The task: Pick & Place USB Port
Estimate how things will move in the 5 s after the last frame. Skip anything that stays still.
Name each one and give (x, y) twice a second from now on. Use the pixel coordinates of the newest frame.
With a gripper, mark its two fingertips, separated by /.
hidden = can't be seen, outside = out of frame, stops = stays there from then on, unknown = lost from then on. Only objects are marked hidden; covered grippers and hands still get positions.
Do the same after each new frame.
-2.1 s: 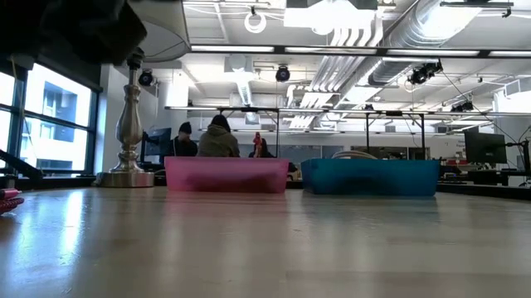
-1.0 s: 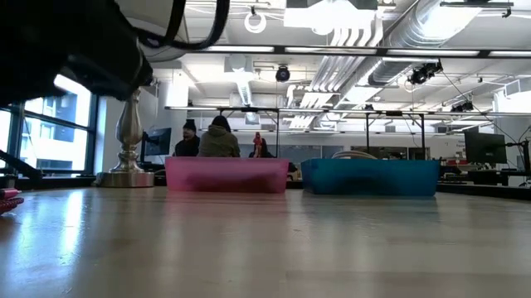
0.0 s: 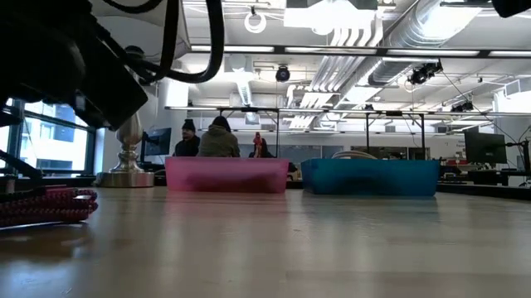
pink braided USB cable: (25, 207) (168, 99) (208, 117) hidden hidden hidden hidden hidden hidden hidden hidden
robot's left gripper: outside (164, 109)/(164, 109) (211, 104)/(211, 104) (225, 145)/(225, 146) (229, 152)/(228, 155) (247, 108)/(247, 108) (204, 22)/(204, 22) (185, 17)/(185, 17) (172, 41)/(172, 41) (160, 70)/(160, 70) (152, 79)/(152, 79)
robot's right gripper: outside outside outside outside outside/(407, 9) (402, 17)/(401, 18) (385, 5)/(385, 6) (373, 37)/(373, 37) (385, 55)/(385, 55) (400, 68)/(400, 68) (409, 89)/(409, 90)

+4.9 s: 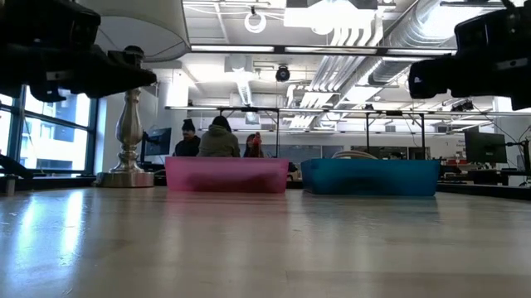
robot's left gripper: (153, 80)/(153, 80) (149, 78)/(149, 78) (136, 73)/(136, 73) (131, 70)/(131, 70) (131, 70)/(131, 70) (126, 84)/(126, 84) (125, 84)/(125, 84) (126, 63)/(126, 63) (93, 57)/(93, 57) (93, 58)/(93, 58) (87, 60)/(87, 60)
robot's right gripper: (410, 82)/(410, 82) (420, 98)/(420, 98) (405, 82)/(405, 82) (419, 68)/(419, 68) (423, 72)/(423, 72) (419, 76)/(419, 76) (418, 85)/(418, 85) stops

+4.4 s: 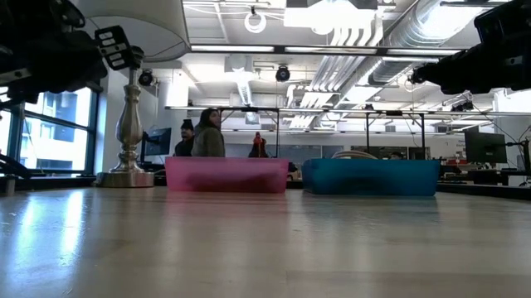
robot's left gripper: (93, 58)/(93, 58) (84, 61)/(83, 61) (139, 77)/(139, 77) (119, 45)/(119, 45) (113, 39)/(113, 39) stops

